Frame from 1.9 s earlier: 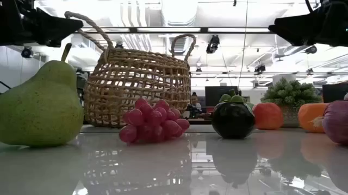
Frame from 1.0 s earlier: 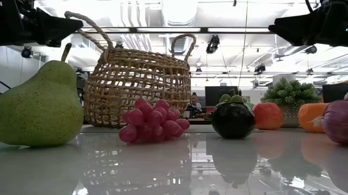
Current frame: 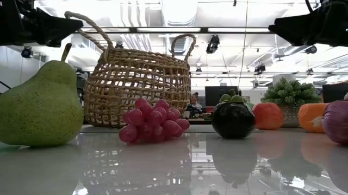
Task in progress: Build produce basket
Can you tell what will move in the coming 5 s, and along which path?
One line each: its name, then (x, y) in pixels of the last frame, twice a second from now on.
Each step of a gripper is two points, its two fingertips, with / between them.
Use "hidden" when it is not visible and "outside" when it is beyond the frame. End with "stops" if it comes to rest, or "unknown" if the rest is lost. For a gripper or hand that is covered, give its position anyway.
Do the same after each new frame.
robot's left gripper: (81, 29)/(81, 29) (81, 29)/(81, 29) (80, 22)/(80, 22) outside outside outside outside stops
robot's right gripper: (269, 35)/(264, 38) (269, 35)/(264, 38) (270, 32)/(263, 43) (270, 30)/(263, 45) (270, 27)/(263, 43) (269, 30)/(263, 41) (269, 29)/(263, 42) (268, 24)/(263, 41) (258, 12)/(251, 31) (227, 15)/(224, 32) (224, 34)/(220, 50)

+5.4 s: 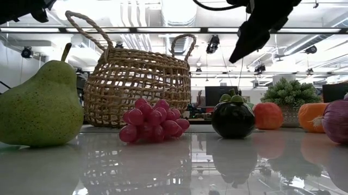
dark purple mangosteen: (233, 118) (233, 118) (231, 117) (226, 86) (221, 54) (197, 32) (160, 16) (138, 30) (140, 78) (143, 99) (174, 104)
woven basket: (137, 83) (137, 83) (137, 83) (137, 83) (137, 83) (137, 83) (137, 83) (137, 83) (137, 83) (138, 83) (174, 81)
robot's right gripper: (238, 50)/(231, 63) (240, 98)/(232, 103) (236, 118)/(230, 119) (234, 103)/(230, 107) (233, 71)/(230, 81) outside/(188, 15) (153, 2)/(157, 10) (133, 26)/(139, 30) (137, 77)/(144, 77) (140, 98)/(149, 97) (142, 58)/(153, 61)

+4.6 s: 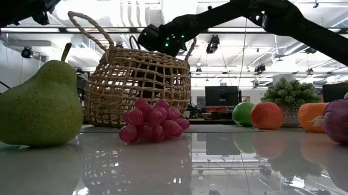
dark purple mangosteen: (144, 102) (181, 104) (215, 106) (226, 108) (210, 109) hidden hidden hidden hidden hidden hidden
red apple: (267, 116) (270, 116) (274, 116) (281, 116) stops
woven basket: (138, 83) (183, 81) (218, 81) (213, 87) (194, 84) (167, 85) (156, 86) stops
green lime: (245, 114) (250, 115) (256, 115) (266, 115) stops
robot's right gripper: (140, 98)/(149, 96) (146, 40)/(156, 45) (169, 7)/(176, 16) (192, 58)/(196, 57) (153, 50)/(153, 51) (157, 35)/(157, 35) outside outside outside outside outside

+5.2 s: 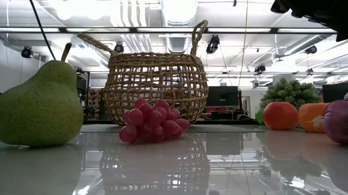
green pear: (41, 107) (41, 107) (41, 107) (41, 107) (50, 100) (93, 62) (137, 23) (156, 32) (158, 72) (152, 94) (139, 103)
robot's left gripper: outside outside outside (74, 36)/(65, 19) (69, 71)/(57, 63) (68, 77)/(58, 73) outside (159, 37)/(162, 36) (159, 70)/(164, 72) (154, 77)/(158, 79) (150, 79)/(158, 82)

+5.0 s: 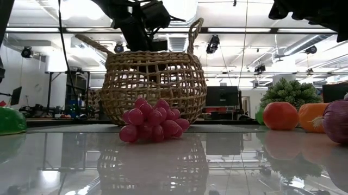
robot's left gripper: (150, 79)/(158, 82) (154, 40)/(161, 40) outside outside outside outside outside outside stops
robot's right gripper: outside outside outside outside (260, 6)/(250, 16) (258, 12)/(248, 24) (242, 9)/(234, 22) (263, 63)/(267, 70) (274, 85)/(292, 90) (272, 98)/(291, 98) (272, 109)/(290, 106)

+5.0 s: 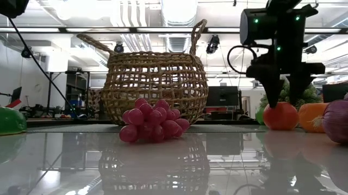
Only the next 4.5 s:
red apple: (281, 116) (276, 116) (266, 105) (248, 54) (197, 9) (158, 25) (153, 54) (157, 74) (160, 95) (163, 100)
robot's right gripper: (272, 109)/(290, 106) (268, 116)/(285, 112) (268, 111)/(281, 109) (245, 41)/(250, 55) outside (158, 16)/(164, 21) (157, 75)/(163, 74) (155, 95)/(161, 92) (151, 88)/(161, 86) (162, 29)/(170, 36)

